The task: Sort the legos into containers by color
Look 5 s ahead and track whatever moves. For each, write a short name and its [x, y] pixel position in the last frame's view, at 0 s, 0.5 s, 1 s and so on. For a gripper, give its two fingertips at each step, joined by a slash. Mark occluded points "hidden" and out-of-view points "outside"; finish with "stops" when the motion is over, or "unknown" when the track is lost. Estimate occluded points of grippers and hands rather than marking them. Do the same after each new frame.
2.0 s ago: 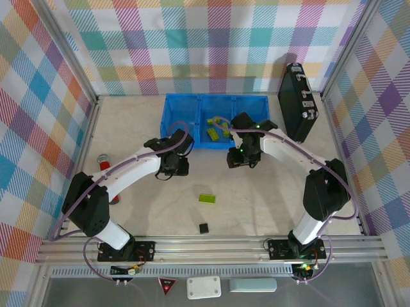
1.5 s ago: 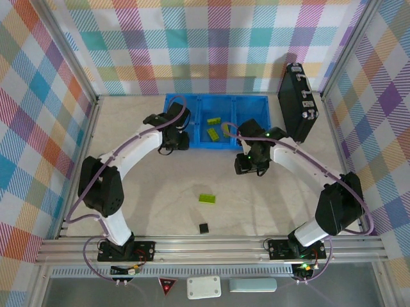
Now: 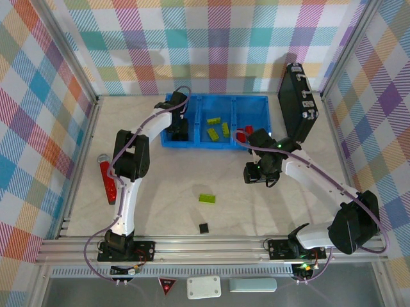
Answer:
robot's left gripper: [175, 130]/[182, 130] [176, 127]/[184, 127] [173, 123]/[181, 123] [156, 131]/[165, 130] [140, 141]/[150, 140] [136, 157]/[146, 156] [139, 154]/[149, 153] stops
robot's right gripper: [249, 180]/[259, 179] [248, 180]/[258, 180] [240, 183]/[250, 182] [220, 186]/[230, 183] [203, 199]/[212, 194] [201, 210]/[212, 207] [201, 201]/[221, 201] [197, 195]/[216, 197] [198, 196]/[215, 199] [201, 197]/[214, 199] [202, 196]/[213, 198]

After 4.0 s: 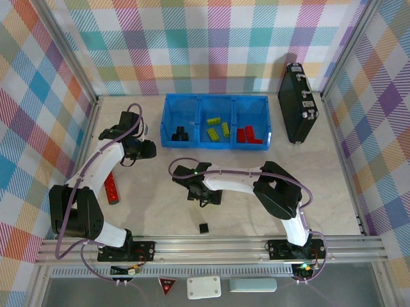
robot's right gripper: [198, 196]/[215, 199] [201, 197]/[214, 199] [202, 196]/[213, 198] [203, 193]/[212, 194] [206, 198]/[223, 200] [204, 198]/[221, 200] [205, 199]/[222, 200] [205, 199]/[220, 200] [204, 190]/[218, 190] [202, 159]/[216, 160] [208, 141]/[221, 142]

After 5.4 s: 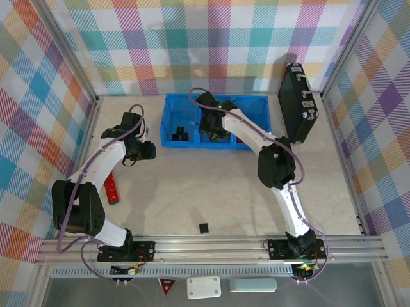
black lego brick: [204, 228] [204, 228] [204, 228] [204, 228] [204, 228] [204, 228] [204, 228] [204, 228] hidden hidden [197, 189]
robot's left gripper: [142, 155]/[151, 155] [142, 155]/[151, 155] [142, 156]/[151, 154] [141, 155]/[151, 154] [152, 157]/[162, 156] [170, 168]/[181, 167] [184, 195]/[196, 195] [194, 220]/[207, 222] [201, 226]/[209, 227] [200, 216]/[207, 217] [195, 189]/[202, 190]
robot's right gripper: [206, 130]/[219, 133] [210, 124]/[222, 128] [208, 121]/[222, 126] [209, 115]/[224, 120] [215, 122]/[230, 126] [225, 142]/[241, 145] [230, 157]/[245, 160] [232, 160]/[248, 162] [234, 163]/[249, 165] [235, 163]/[251, 165] [242, 168]/[258, 170]

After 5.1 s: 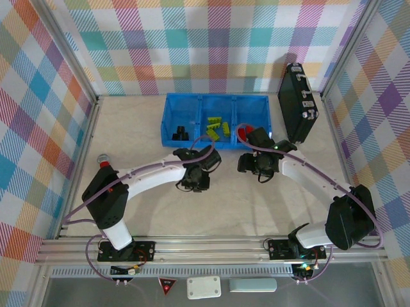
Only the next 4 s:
black lego brick: [197, 189] [188, 163] hidden hidden hidden [192, 127] stops
robot's left gripper: [194, 185]/[201, 185] [182, 153]/[189, 153] [178, 129]/[185, 129] [182, 122]/[189, 121] [184, 126]/[192, 125] [181, 121]/[191, 119] [155, 138]/[175, 136] [128, 156]/[151, 153] [130, 153]/[152, 153]
robot's right gripper: [243, 168]/[259, 171] [246, 168]/[263, 171] [250, 167]/[267, 170] [256, 165]/[273, 169] [259, 166]/[277, 171] [257, 160]/[281, 164] [271, 159]/[294, 163] [275, 158]/[297, 160] [269, 147]/[291, 146]

